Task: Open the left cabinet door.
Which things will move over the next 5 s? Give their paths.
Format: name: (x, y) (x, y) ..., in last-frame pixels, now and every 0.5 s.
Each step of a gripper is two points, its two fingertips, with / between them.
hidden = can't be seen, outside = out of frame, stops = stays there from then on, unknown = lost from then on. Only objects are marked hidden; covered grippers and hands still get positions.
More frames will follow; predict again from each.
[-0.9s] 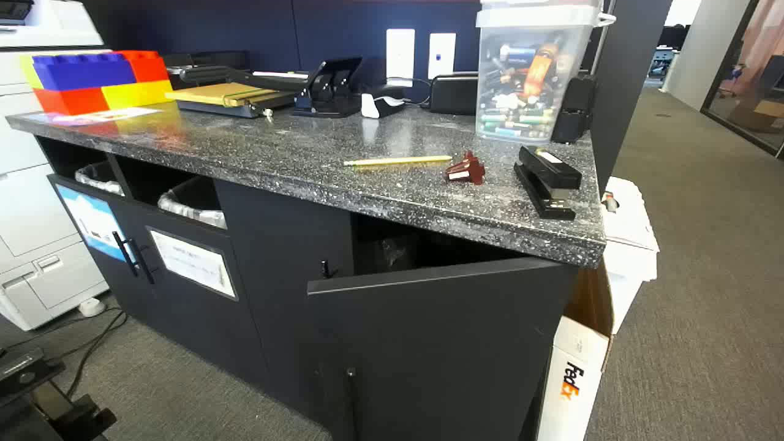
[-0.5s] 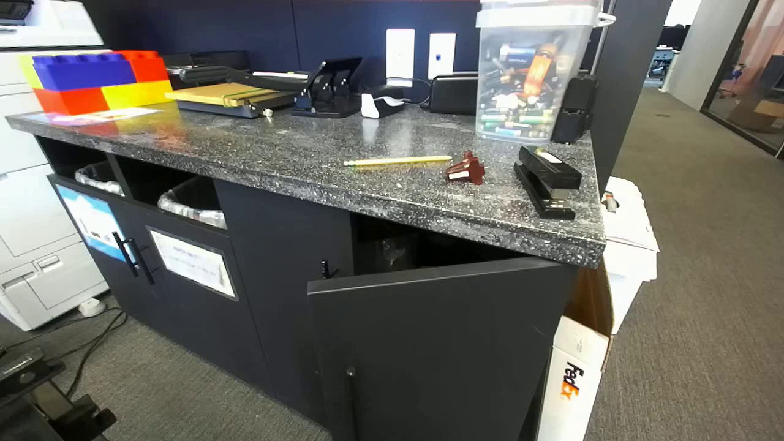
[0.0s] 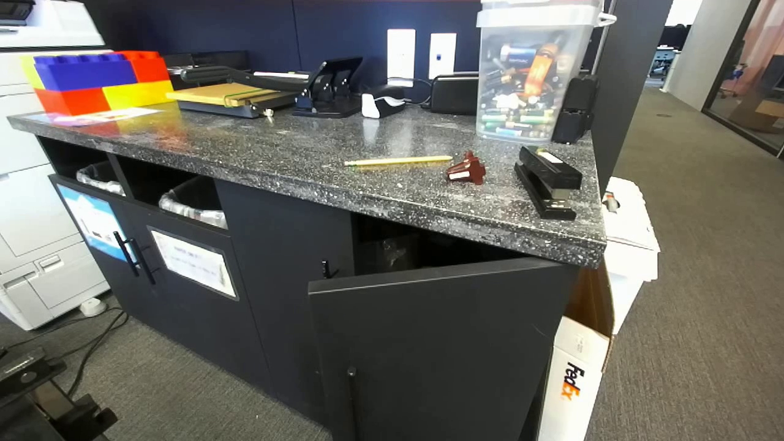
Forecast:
black cabinet door: (298, 307) (298, 307) (298, 307) (298, 307) (298, 307) (298, 307) (298, 307) (298, 307) (284, 313) (267, 320) (257, 325)
gripper: outside outside (206, 214)/(176, 192) (282, 260)/(254, 237) (313, 285)/(285, 263) (330, 293)/(305, 271) (339, 291)/(324, 278) (336, 288)/(331, 284) (297, 314)/(293, 310) (248, 334)/(244, 329) (226, 336)/(216, 326)

